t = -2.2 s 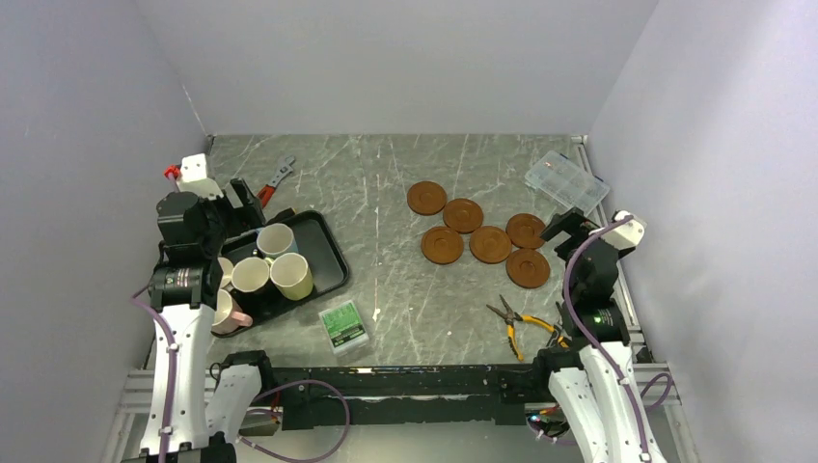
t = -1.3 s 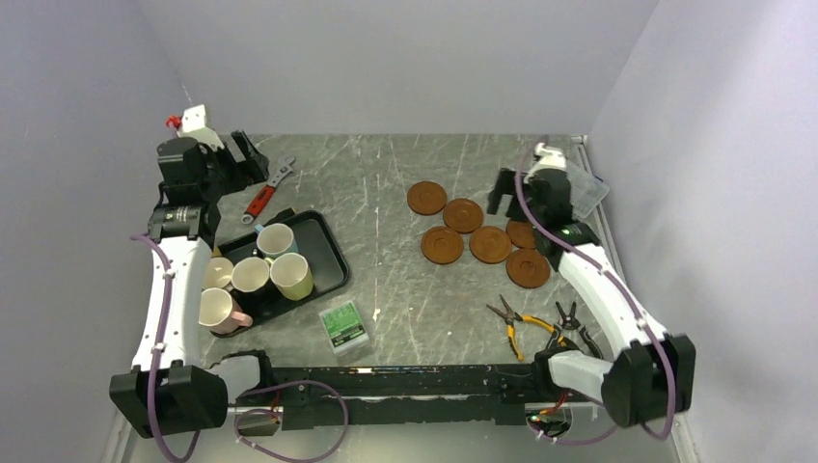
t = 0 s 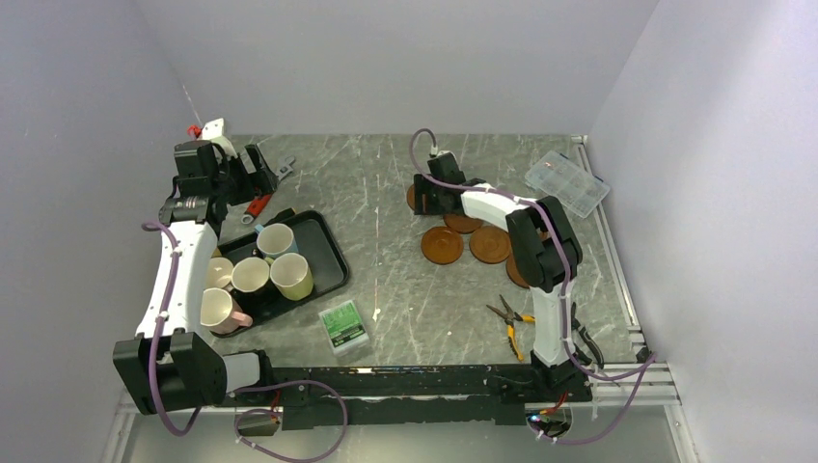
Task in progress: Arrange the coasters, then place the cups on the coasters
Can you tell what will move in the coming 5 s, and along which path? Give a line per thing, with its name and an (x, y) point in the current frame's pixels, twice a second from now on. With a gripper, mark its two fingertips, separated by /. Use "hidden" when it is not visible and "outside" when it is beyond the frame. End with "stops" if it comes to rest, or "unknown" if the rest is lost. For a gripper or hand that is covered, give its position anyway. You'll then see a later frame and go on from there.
brown round coaster: (426, 197) (422, 196) (396, 194) (369, 198) stops
brown round coaster: (442, 244) (442, 244) (442, 244) (442, 244) (442, 244) (442, 244) (444, 246) (444, 245) (428, 224) (413, 209) (403, 198)
robot's right gripper: (417, 210)/(441, 209) (417, 203)/(443, 203) (393, 196)/(417, 193) (358, 195)/(382, 191) (372, 189)/(404, 181) (429, 242)/(464, 233) (431, 260)/(464, 251) (429, 260)/(462, 253) (413, 238)/(443, 230) (395, 217)/(425, 209) (392, 216)/(422, 206)

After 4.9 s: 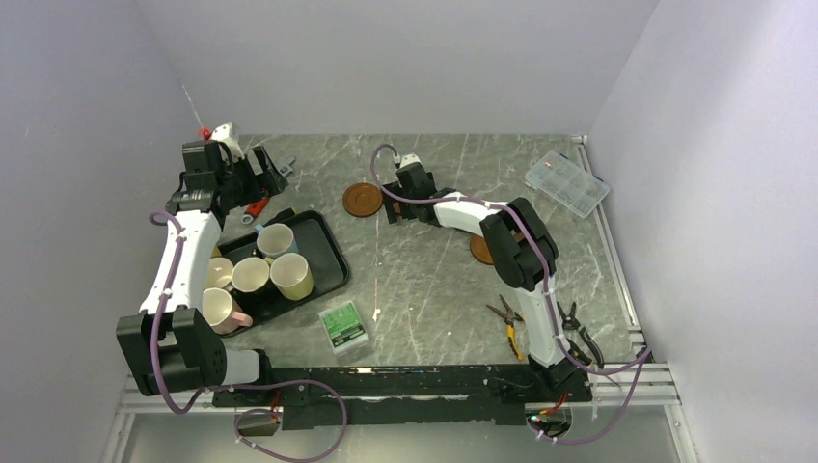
brown round coaster: (468, 215) (468, 215) (468, 215) (464, 217) (439, 227) (420, 233) (413, 232) stops
brown round coaster: (491, 246) (491, 246) (491, 246) (491, 246) (491, 246) (491, 246) (491, 246) (491, 246) (491, 246) (467, 240) (452, 233)
robot's right gripper: (391, 215)/(421, 206) (421, 199)/(454, 194) (440, 213)/(469, 210) (433, 219)/(460, 215) (408, 235)/(433, 229) (387, 241)/(411, 234) (379, 237)/(405, 230) (424, 229)/(456, 226) (457, 243)/(488, 245) (428, 241)/(457, 239) (418, 231)/(446, 229)

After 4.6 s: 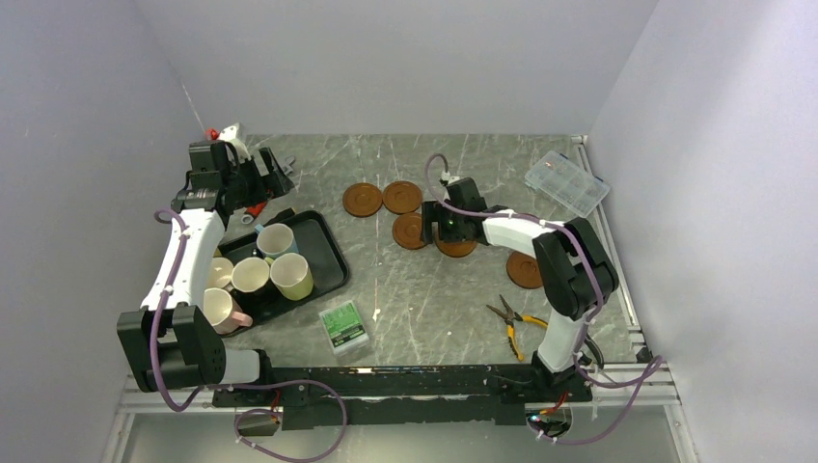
brown round coaster: (528, 267) (528, 267) (528, 267) (528, 267) (528, 267) (515, 272) (486, 270) (459, 267) stops
robot's right gripper: (421, 238)/(449, 236) (416, 229)/(444, 227) (421, 230)/(451, 227) (479, 246)/(512, 254) (493, 256)/(526, 268) (477, 261)/(509, 269) (441, 266)/(472, 270) (421, 261)/(452, 264) (442, 241)/(475, 246) (490, 228)/(520, 237) (498, 218)/(528, 228)

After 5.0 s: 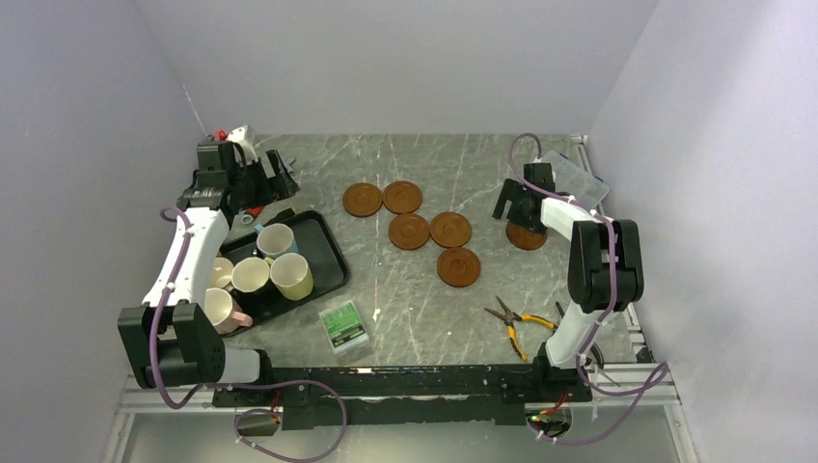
brown round coaster: (527, 231) (527, 234) (515, 260) (503, 266) stops
light blue mug: (277, 243) (277, 243) (277, 243) (277, 243) (277, 243) (277, 243) (277, 243) (279, 242) (291, 233) (315, 216) (340, 199)
robot's left gripper: (267, 196)/(298, 187) (268, 196)/(298, 187) (269, 196)/(300, 187) (271, 196)/(302, 187) (272, 196)/(303, 188) (264, 212)/(294, 202) (250, 232)/(270, 224) (261, 240)/(270, 237) (276, 243)/(276, 243) (309, 192)/(309, 192) (340, 191)/(340, 191)
robot's right gripper: (498, 217)/(527, 227) (494, 225)/(523, 236) (480, 249)/(509, 260) (465, 254)/(495, 264) (465, 259)/(496, 268) (448, 232)/(479, 235) (446, 249)/(476, 251) (446, 250)/(477, 251) (451, 248)/(482, 249) (461, 242)/(493, 243) (471, 238)/(502, 241)

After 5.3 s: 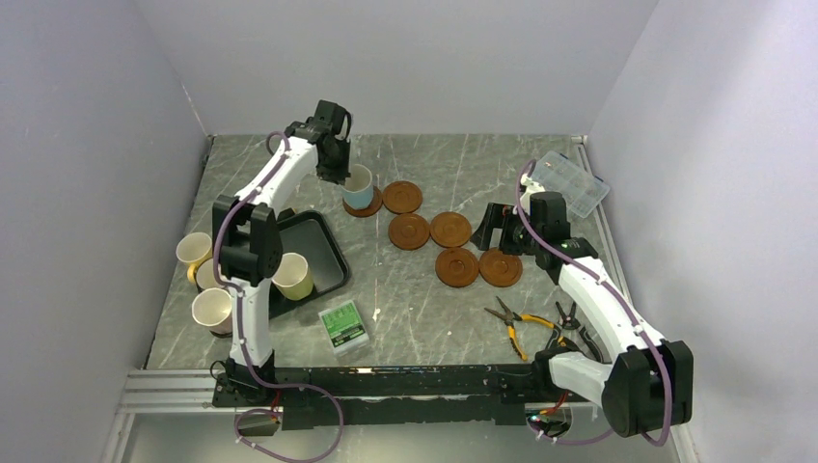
yellow-green mug: (291, 275) (291, 275) (291, 275) (291, 275) (291, 275) (291, 275) (291, 275) (295, 274) (311, 268) (366, 227) (419, 192)
robot's left gripper: (344, 183)/(344, 183) (346, 183)/(346, 183) (346, 181)/(347, 181) (342, 178)/(354, 178) (328, 166)/(355, 167) (257, 208)/(292, 201) (241, 216)/(277, 208) (239, 217)/(275, 208) (238, 217)/(274, 208) (228, 210)/(265, 200) (231, 210)/(268, 201)
robot's right gripper: (472, 238)/(504, 241) (473, 238)/(504, 241) (473, 238)/(503, 242) (473, 238)/(504, 242) (471, 238)/(501, 241) (384, 251)/(415, 245) (306, 259)/(338, 251) (307, 269)/(323, 265) (326, 264)/(327, 263) (392, 204)/(394, 204) (438, 193)/(440, 193)

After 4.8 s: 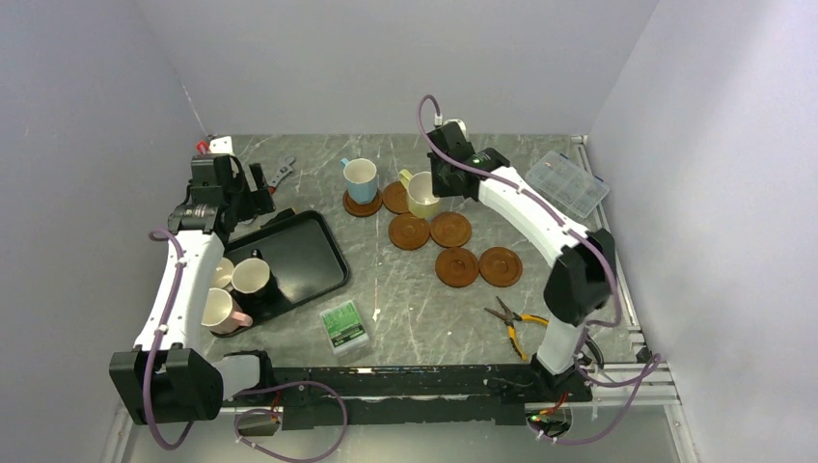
yellow-green mug: (423, 194) (412, 186) (405, 184) stops
robot's right gripper: (440, 190)/(441, 190) (429, 180)/(431, 180) (422, 179)/(424, 179) (420, 179)/(421, 179) (419, 178)/(420, 178) (409, 173)/(424, 172) (409, 179)/(425, 178) (415, 181)/(422, 181) (418, 179)/(421, 179) stops

